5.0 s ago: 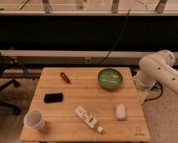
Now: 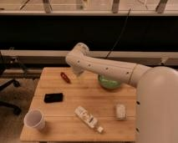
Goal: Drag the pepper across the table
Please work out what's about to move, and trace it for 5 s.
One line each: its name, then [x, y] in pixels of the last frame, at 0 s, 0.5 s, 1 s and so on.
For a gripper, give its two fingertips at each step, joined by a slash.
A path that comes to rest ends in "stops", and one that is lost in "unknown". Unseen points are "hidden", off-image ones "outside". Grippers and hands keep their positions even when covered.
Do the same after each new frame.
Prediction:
robot's right gripper: [81, 83]/[72, 68] [78, 82]/[69, 68] [75, 82]/[67, 67] [73, 81]/[65, 66] [73, 80]/[65, 66] [72, 80]/[64, 67] [72, 80]/[64, 67] [72, 81]/[64, 68] [72, 81]/[64, 68] [72, 81]/[65, 69] [71, 82]/[60, 71]

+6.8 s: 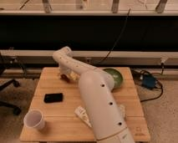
red pepper: [65, 77] [64, 77] [64, 77] [67, 77] [71, 77] [75, 77] [80, 77] [83, 78] [85, 79] [88, 81] [90, 83]
robot's right gripper: [73, 81]/[59, 78] [69, 82]/[62, 80] [66, 81]/[65, 81] [68, 81]/[67, 81] [71, 81]/[70, 81] [76, 81]/[75, 81] [81, 81]/[80, 80] [84, 82]/[83, 81] [85, 83]/[84, 82] [87, 84]/[86, 84] [90, 86]/[89, 86]

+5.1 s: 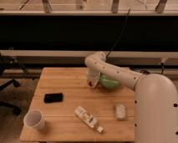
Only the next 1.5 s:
red pepper: [91, 83] [94, 85] [95, 86] [96, 87]
robot's right gripper: [90, 87]/[89, 86] [93, 89]/[92, 88] [94, 90]/[93, 89] [95, 91]/[94, 90]

